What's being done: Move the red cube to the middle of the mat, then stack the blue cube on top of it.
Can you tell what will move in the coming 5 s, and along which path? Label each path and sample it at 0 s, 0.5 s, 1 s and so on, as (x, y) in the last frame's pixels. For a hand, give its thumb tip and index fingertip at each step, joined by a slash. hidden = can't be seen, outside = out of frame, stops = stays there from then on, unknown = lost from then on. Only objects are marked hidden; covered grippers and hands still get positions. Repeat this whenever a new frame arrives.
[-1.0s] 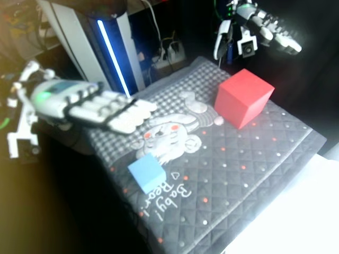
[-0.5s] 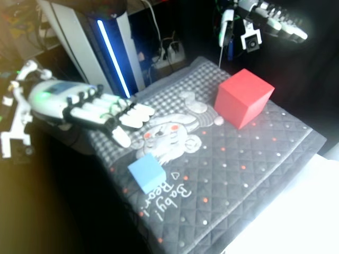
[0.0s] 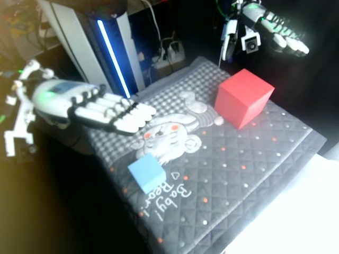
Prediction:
red cube: (244, 98) (241, 95) (238, 92) (236, 89) (224, 100) (213, 111) (201, 122) stops
light blue cube: (147, 173) (147, 173) (147, 173) (147, 173) hidden hidden hidden (145, 182) (159, 163) (191, 104) (198, 103)
left robot hand: (109, 115)/(154, 111) (110, 116)/(155, 112) (112, 117)/(156, 113) (114, 117)/(158, 114) (119, 131)/(165, 131) (125, 145)/(173, 148) (130, 159)/(180, 166) (133, 170)/(164, 175) (147, 151)/(179, 148) (172, 97)/(207, 83) (183, 93)/(217, 88)
right robot hand: (224, 59)/(307, 51) (220, 61)/(288, 62) (217, 62)/(269, 74) (213, 64)/(250, 85) (212, 62)/(263, 78) (210, 60)/(276, 71) (209, 58)/(289, 64) (224, 48)/(304, 42) (227, 47)/(306, 37) (230, 44)/(309, 35) (234, 55)/(310, 36)

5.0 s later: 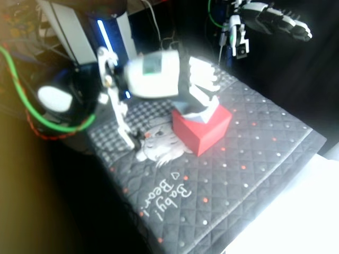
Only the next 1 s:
left robot hand: (183, 93)/(217, 88) (183, 90)/(235, 80) (127, 79)/(177, 55)

